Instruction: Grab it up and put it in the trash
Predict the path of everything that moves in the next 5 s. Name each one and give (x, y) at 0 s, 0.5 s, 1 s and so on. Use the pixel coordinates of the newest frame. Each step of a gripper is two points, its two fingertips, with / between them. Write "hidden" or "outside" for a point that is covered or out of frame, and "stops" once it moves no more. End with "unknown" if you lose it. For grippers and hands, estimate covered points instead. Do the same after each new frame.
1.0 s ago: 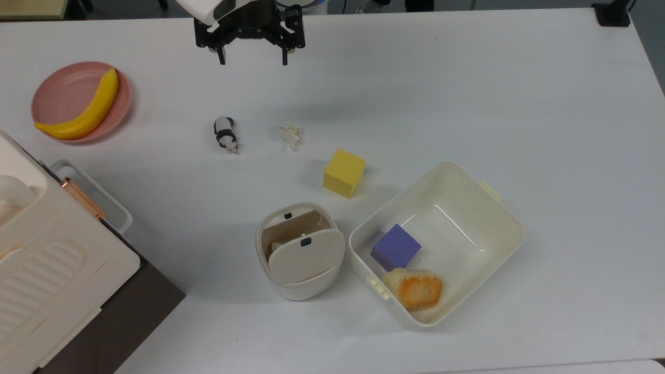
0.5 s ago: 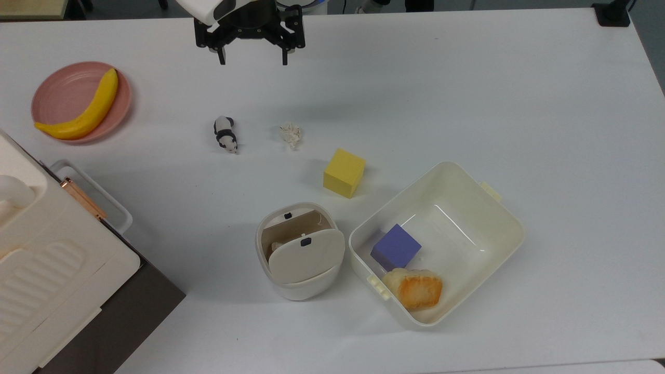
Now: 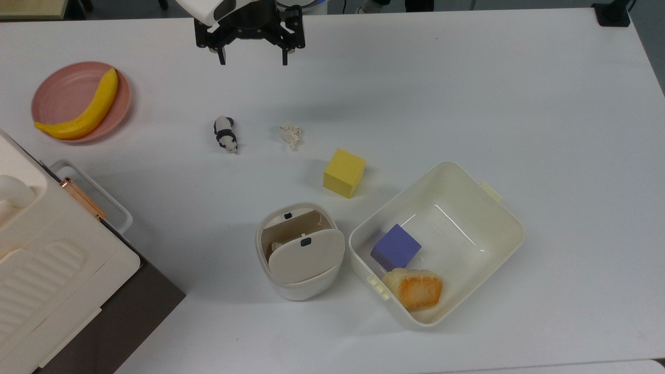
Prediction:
crumpled white paper scrap: (291, 136) (291, 136) (291, 136) (291, 136) (291, 136) hidden hidden (265, 138) (260, 165) (274, 225) (279, 244)
gripper: (227, 60)/(282, 60) (228, 67)/(284, 67) (232, 71)/(287, 71) (242, 84)/(293, 83) (242, 112)/(288, 110) (268, 137)/(307, 133) (278, 140)/(290, 138) (261, 131)/(269, 131) (259, 172)/(267, 173) (262, 216)/(300, 223) (253, 157)/(307, 168)

